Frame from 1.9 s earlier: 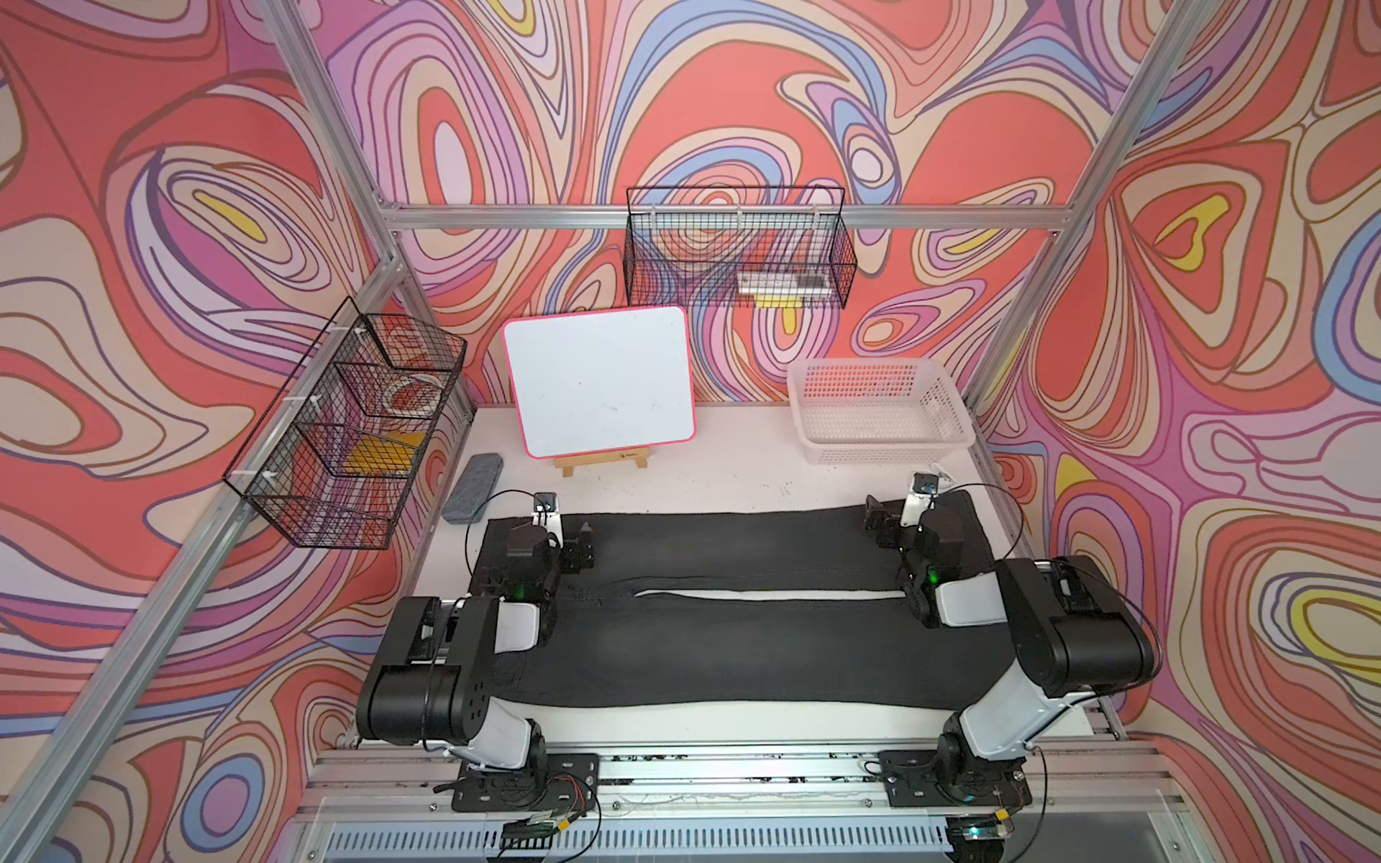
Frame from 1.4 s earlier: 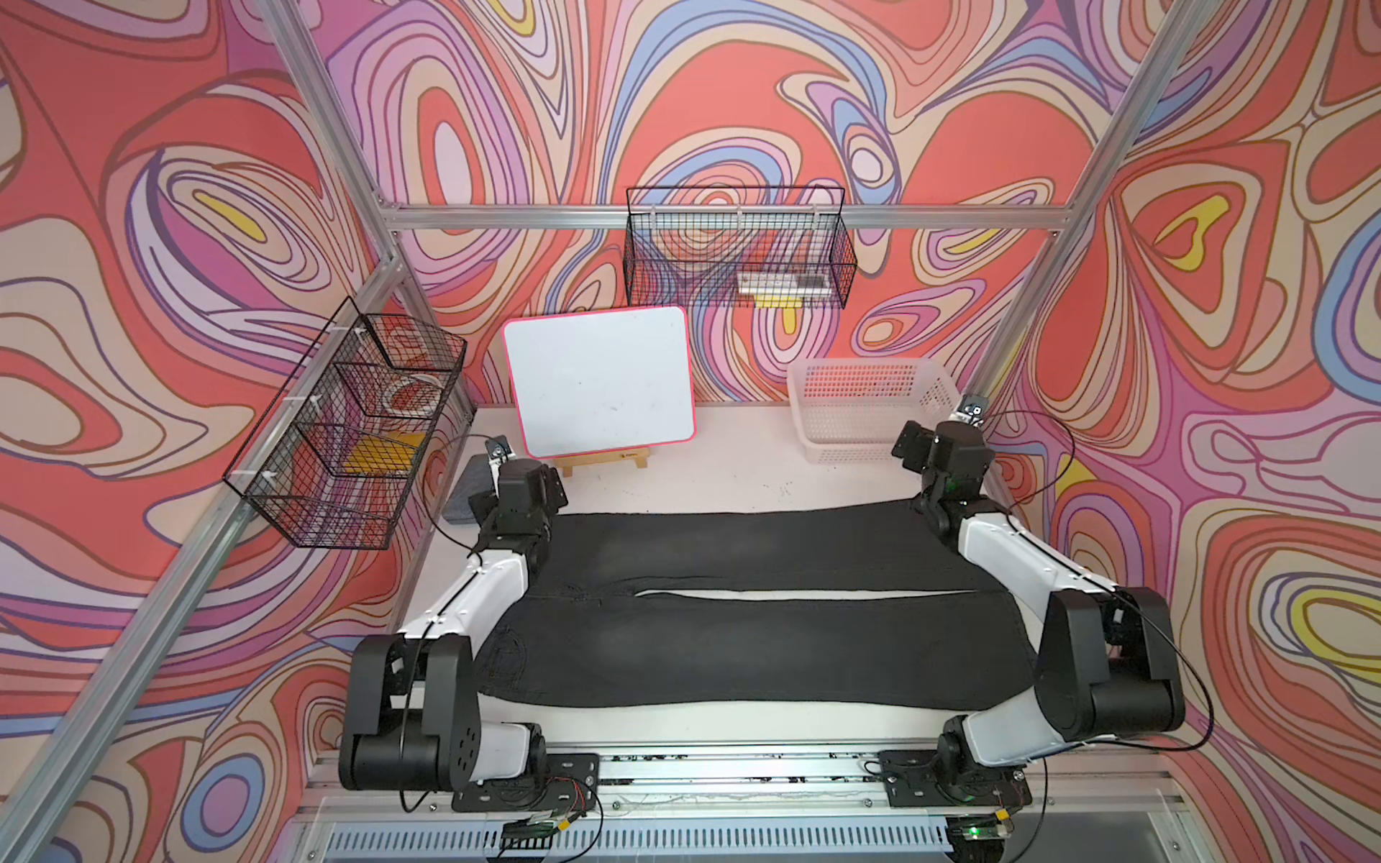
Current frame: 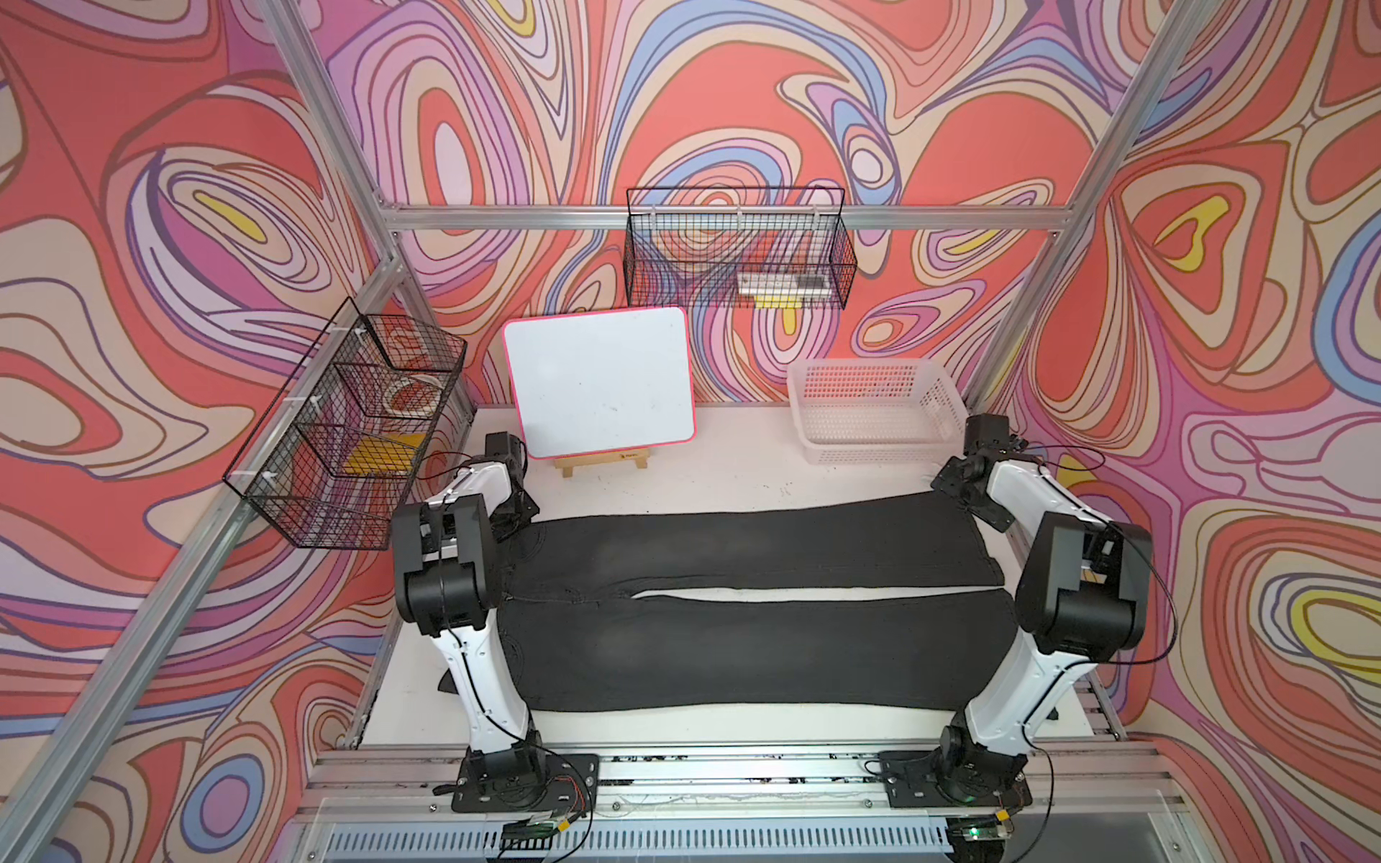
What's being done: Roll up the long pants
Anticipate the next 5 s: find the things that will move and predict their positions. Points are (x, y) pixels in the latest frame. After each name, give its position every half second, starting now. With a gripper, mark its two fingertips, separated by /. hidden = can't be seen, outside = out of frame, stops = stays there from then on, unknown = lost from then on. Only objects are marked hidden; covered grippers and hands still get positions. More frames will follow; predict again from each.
dark long pants: (740, 606) (740, 606) (740, 606) (740, 606) (739, 604) (736, 600) (739, 627) (750, 649) (734, 617) (722, 556) (758, 573)
robot's left gripper: (504, 534)/(512, 529) (506, 534)/(511, 530) (506, 533)/(511, 530) (507, 533)/(511, 531) (509, 534)/(512, 532) (491, 509)/(495, 506) (475, 559)/(479, 556) (459, 621)/(463, 616) (486, 604)/(490, 600) (505, 453)/(509, 451) (484, 516)/(487, 514)
robot's right gripper: (953, 487)/(998, 517) (941, 491)/(976, 523) (942, 480)/(970, 506) (950, 494)/(959, 503) (968, 486)/(969, 487) (1017, 492)/(1018, 493) (1046, 605)/(1046, 606) (1082, 664)/(1082, 665) (1061, 601)/(1062, 602) (1019, 417)/(1019, 418) (1042, 513)/(1043, 514)

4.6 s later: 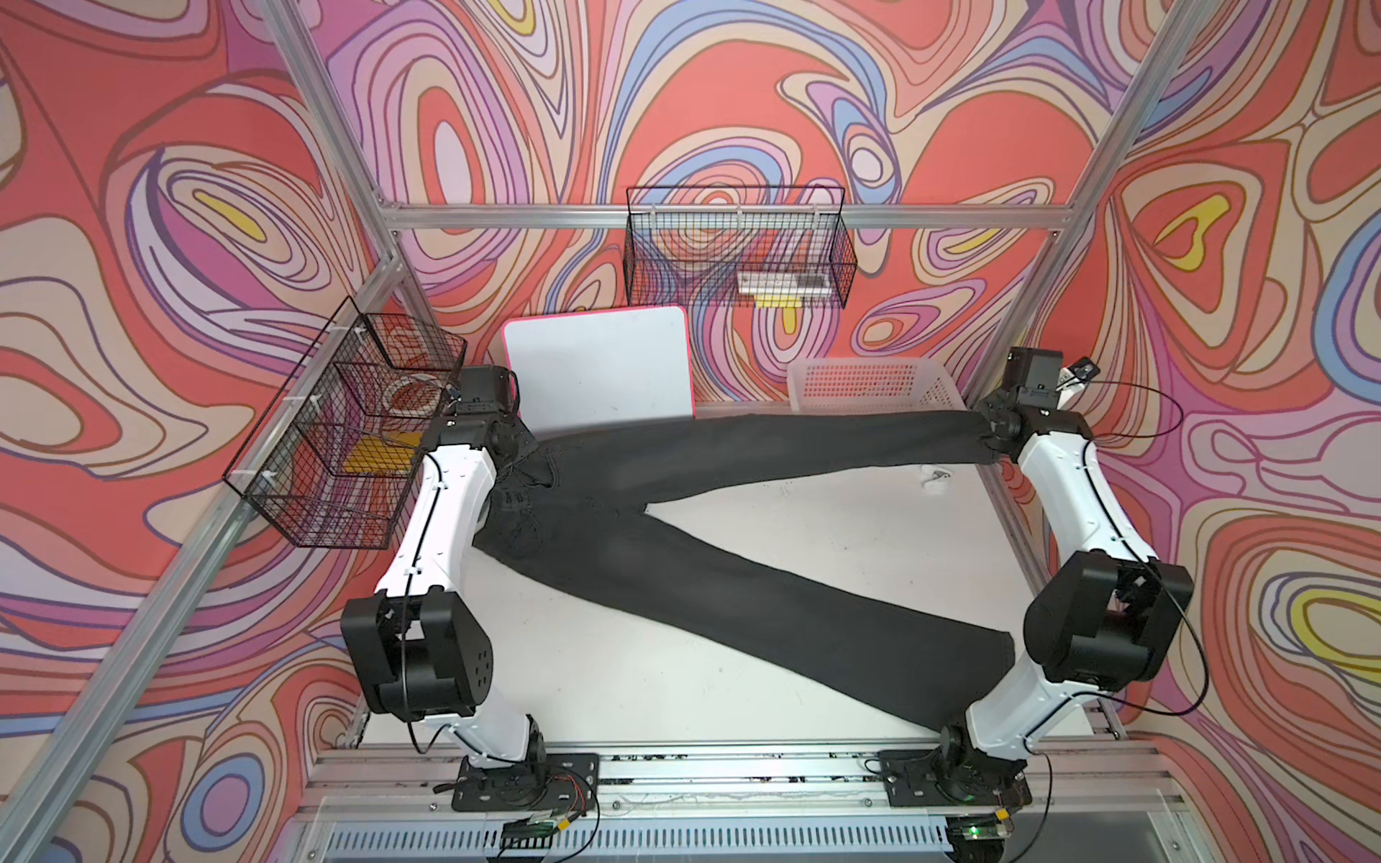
dark long pants: (721, 535) (759, 580) (763, 611) (744, 611) (744, 611) (744, 611) (751, 598) (747, 602) (746, 603) (744, 604) (744, 574)
robot's left gripper: (504, 455)/(508, 453) (482, 520)/(485, 518) (459, 548)/(469, 541) (455, 546)/(463, 538) (550, 525)/(560, 520) (554, 541)/(568, 534) (572, 514)/(584, 506) (563, 527)/(576, 520) (562, 528)/(575, 520) (556, 536)/(566, 530) (564, 557)/(573, 551)
robot's right gripper: (1019, 413)/(1020, 414) (1052, 542)/(1052, 543) (1049, 620)/(1059, 645) (1036, 578)/(1054, 602) (853, 556)/(877, 564) (823, 596)/(845, 602) (875, 568)/(895, 581) (901, 537)/(948, 565) (957, 603)/(999, 647) (982, 617)/(983, 618) (949, 514)/(981, 539)

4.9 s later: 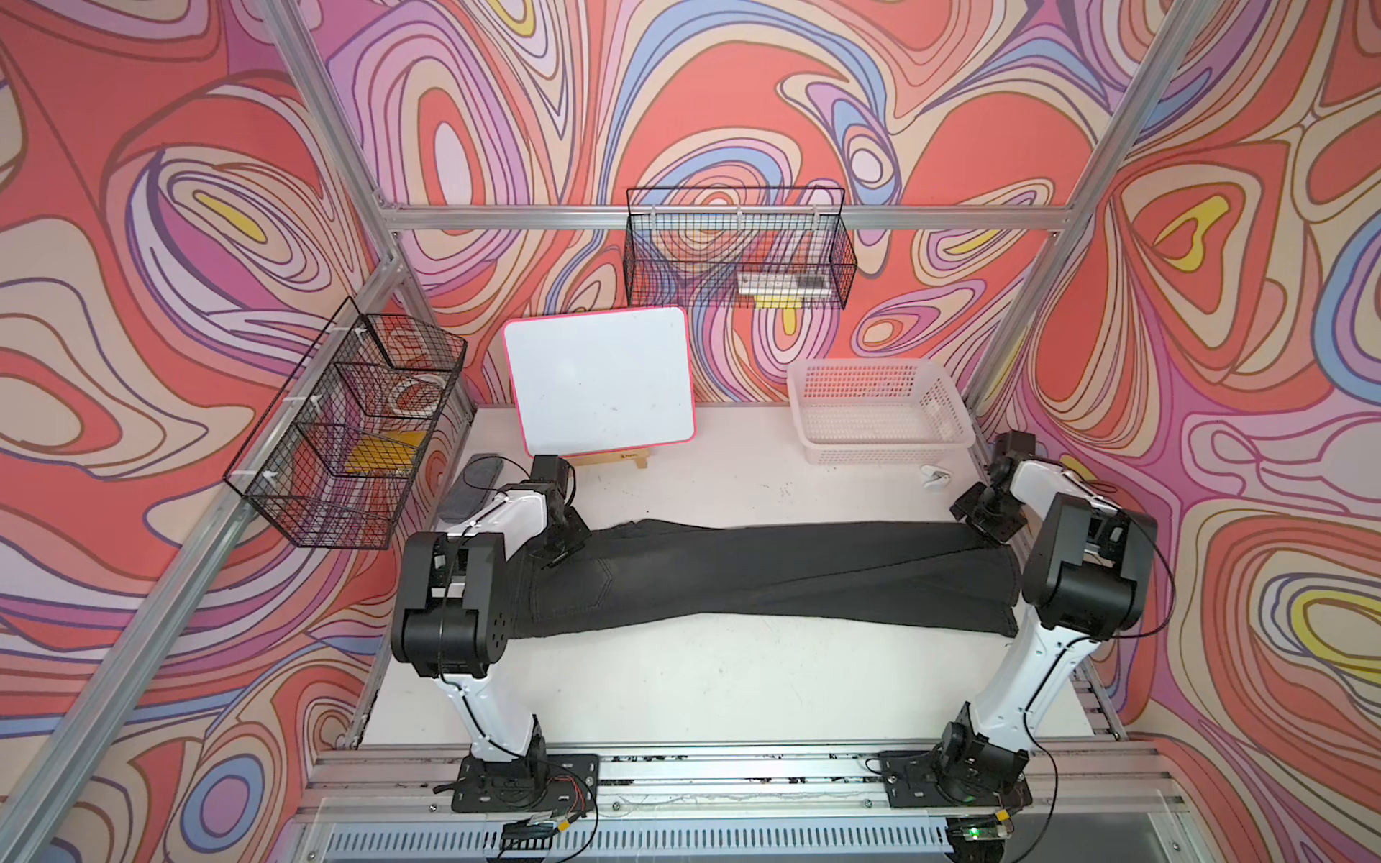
robot's left gripper: (565, 555)/(573, 549) (564, 556)/(573, 550) (564, 556)/(573, 550) (561, 550)/(570, 543) (559, 543)/(567, 536) (555, 543)/(563, 536) (551, 537)/(560, 530) (545, 538)/(556, 531) (538, 538)/(560, 528) (482, 576)/(510, 560) (498, 562)/(515, 551)
robot's right gripper: (960, 519)/(985, 541) (942, 546)/(979, 578) (935, 559)/(938, 563) (945, 615)/(967, 638) (952, 549)/(977, 574) (945, 634)/(963, 653) (917, 545)/(940, 565) (926, 591)/(947, 613) (876, 519)/(906, 534) (838, 539)/(871, 552) (833, 543)/(866, 556)

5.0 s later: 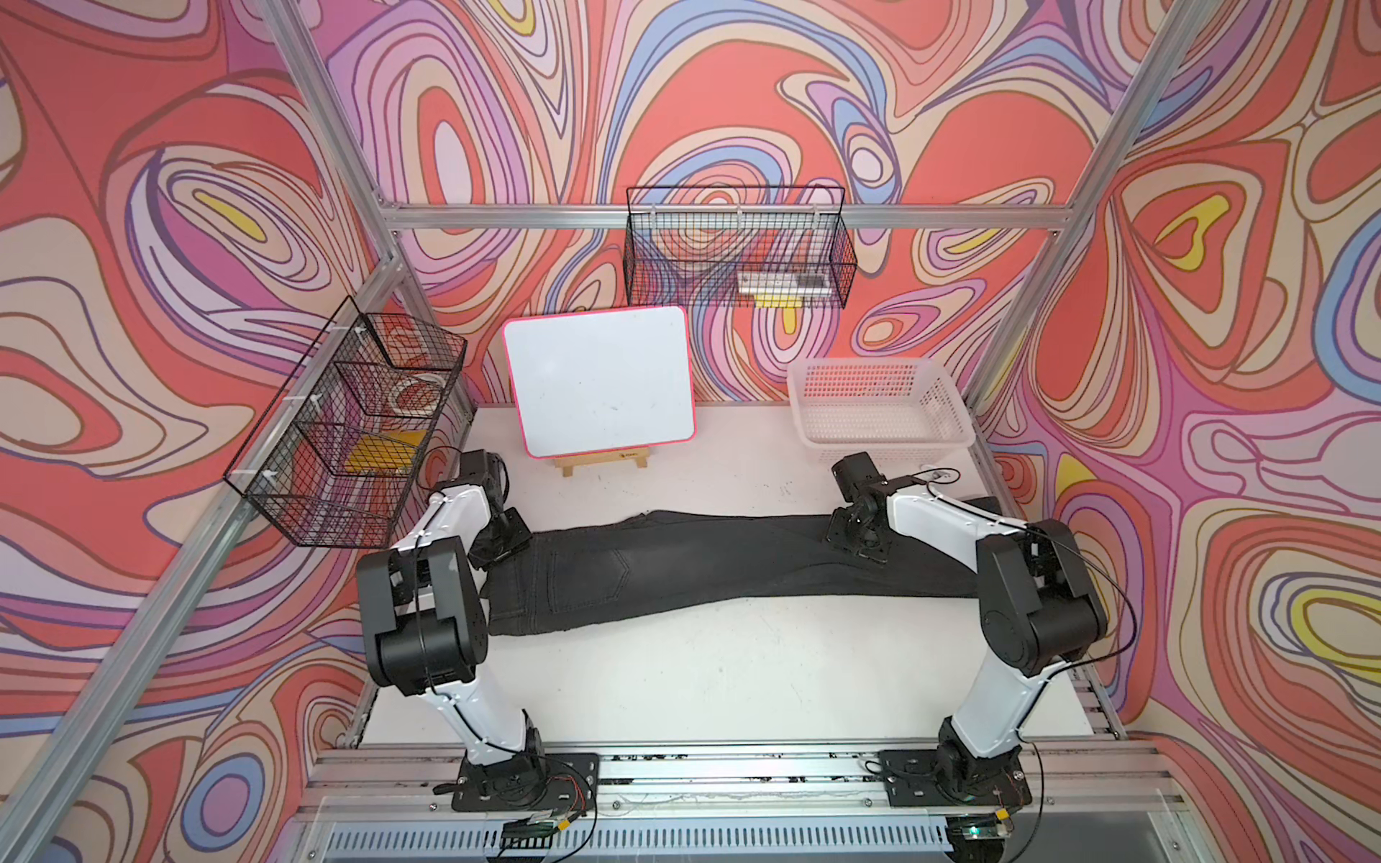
dark long pants: (742, 561) (742, 559) (740, 552) (744, 554) (744, 554) (744, 552) (743, 551) (736, 536) (728, 537) (693, 555) (689, 558)
robot's left gripper: (497, 563)/(516, 551) (506, 545)/(507, 544) (496, 517)/(498, 516) (537, 495)/(554, 487) (597, 555)/(615, 551) (571, 580)/(589, 575) (574, 574)/(591, 570) (593, 572)/(611, 570) (644, 561)/(666, 555) (566, 537)/(590, 525) (549, 540)/(574, 529)
robot's right gripper: (833, 543)/(866, 556) (833, 543)/(866, 556) (831, 542)/(862, 554) (910, 534)/(949, 558) (982, 553)/(1024, 582) (969, 548)/(998, 564) (967, 539)/(969, 540) (873, 460)/(875, 461) (759, 433)/(761, 434) (642, 513)/(644, 514) (576, 551)/(611, 548)

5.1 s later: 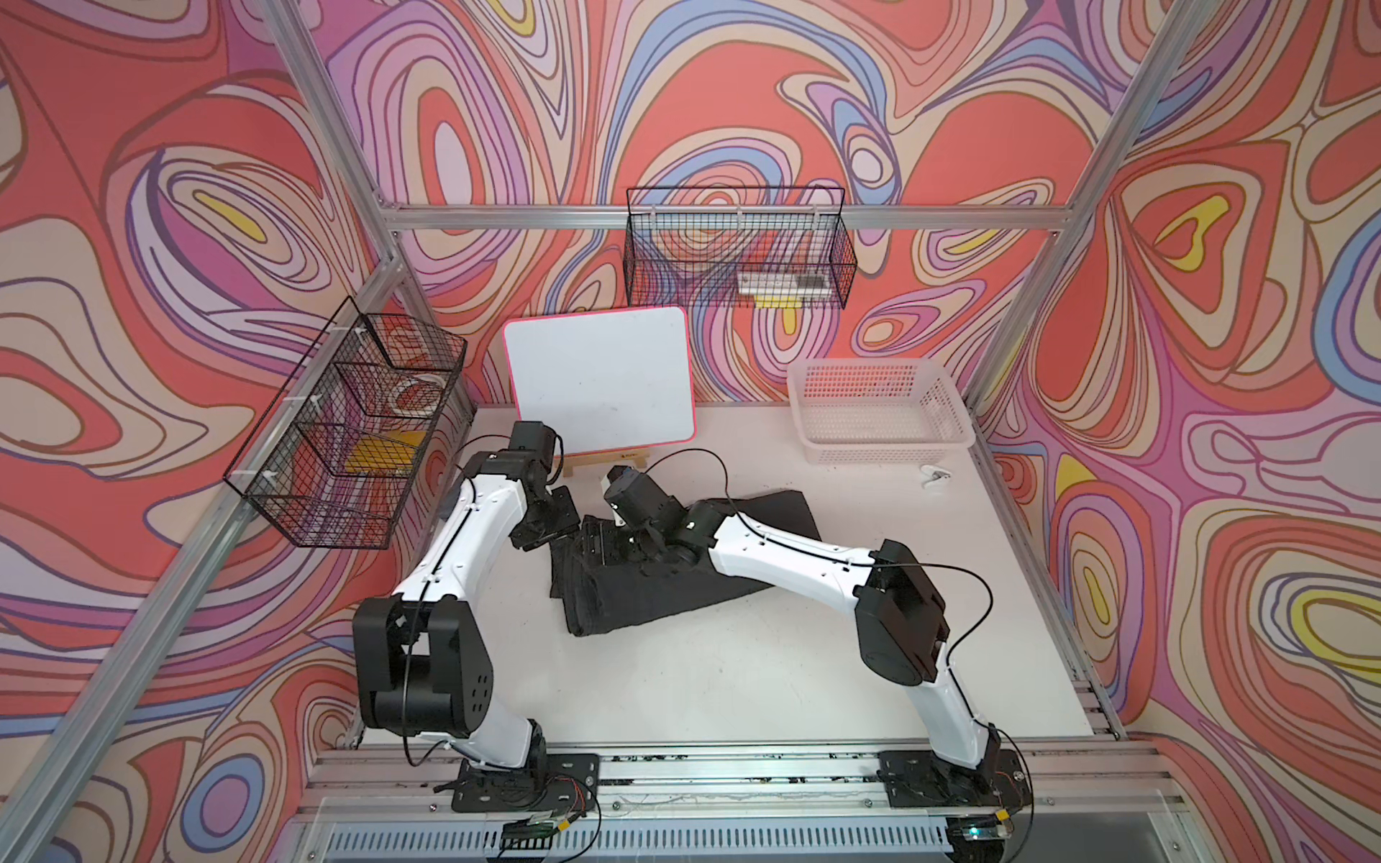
dark long pants: (688, 559) (690, 561) (686, 574) (673, 598) (673, 600) (697, 588) (731, 565) (729, 563) (725, 561) (710, 553) (714, 539)
robot's left gripper: (545, 540)/(569, 529) (637, 564)/(653, 562) (599, 580)/(616, 576) (620, 520)/(636, 518) (607, 540)/(628, 535) (627, 558)/(643, 552) (640, 527)/(659, 523) (622, 534)/(644, 532) (614, 531)/(636, 529) (621, 525)/(641, 525) (638, 569)/(656, 579)
robot's right gripper: (575, 548)/(613, 546) (753, 491)/(776, 496) (765, 579)/(787, 579) (658, 664)/(688, 656) (669, 529)/(688, 525) (685, 523)/(697, 523) (724, 509)/(753, 501) (740, 688)/(751, 642) (757, 685)/(761, 638) (711, 643)/(713, 638) (723, 617)/(725, 613)

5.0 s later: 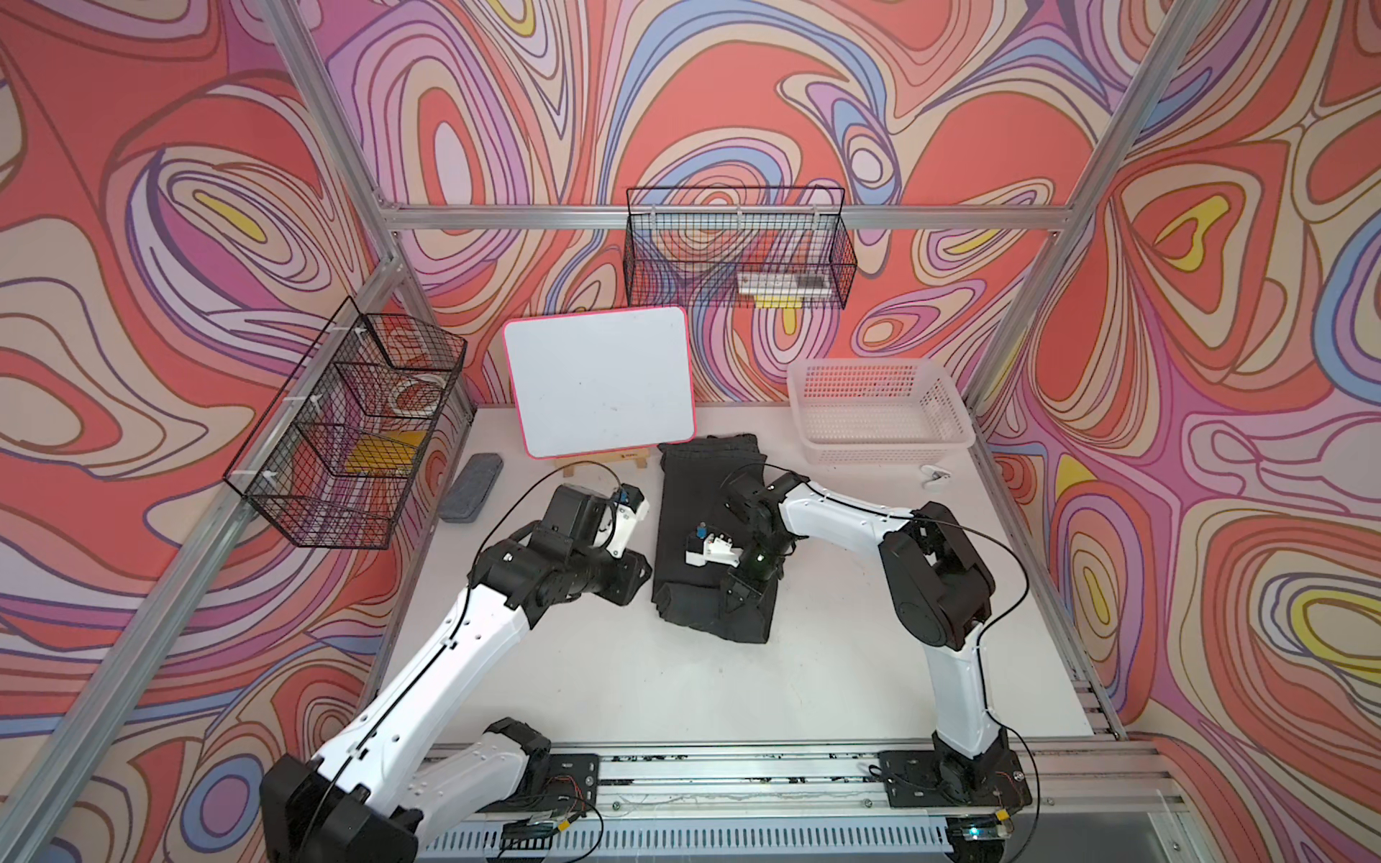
robot's left gripper: (632, 565)/(651, 573) (668, 592)/(682, 615) (685, 595)/(693, 618) (696, 588)/(697, 589) (703, 611)/(704, 611) (726, 616)/(728, 615) (749, 617)/(751, 617) (710, 577)/(738, 588) (744, 595)/(759, 634) (760, 592)/(763, 613) (760, 593)/(761, 595)
robot's right gripper: (724, 618)/(727, 613) (721, 618)/(724, 614) (719, 613)/(721, 608) (746, 551)/(762, 540) (789, 583)/(830, 590) (778, 606)/(822, 632) (778, 600)/(784, 605) (794, 567)/(799, 571) (784, 564)/(789, 568) (773, 574)/(778, 577) (772, 539)/(799, 559)

